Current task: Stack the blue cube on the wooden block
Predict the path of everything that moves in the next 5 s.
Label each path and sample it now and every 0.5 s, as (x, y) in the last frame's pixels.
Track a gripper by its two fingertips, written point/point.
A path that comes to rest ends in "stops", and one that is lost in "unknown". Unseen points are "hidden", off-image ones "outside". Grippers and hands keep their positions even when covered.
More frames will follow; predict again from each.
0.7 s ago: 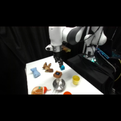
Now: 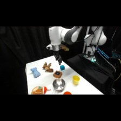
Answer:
gripper: (57, 60)/(60, 64) (58, 58)/(60, 62) (59, 60)/(62, 63) (60, 62)/(63, 65) (62, 63)/(64, 67) (62, 65)/(64, 68) (63, 66)/(65, 70) (62, 67)/(63, 69) (62, 66)/(63, 68) (61, 65)/(63, 68) (60, 65)/(62, 68)

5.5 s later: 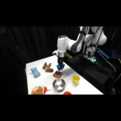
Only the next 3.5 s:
blue cube: (59, 67) (59, 70) (58, 71) stops
gripper: (59, 67)/(61, 69) (59, 69)/(61, 71) (59, 70)/(60, 73) (58, 71)/(60, 74) (58, 70)/(60, 74) (57, 69)/(60, 74) (57, 66)/(60, 71) (56, 62)/(59, 67)

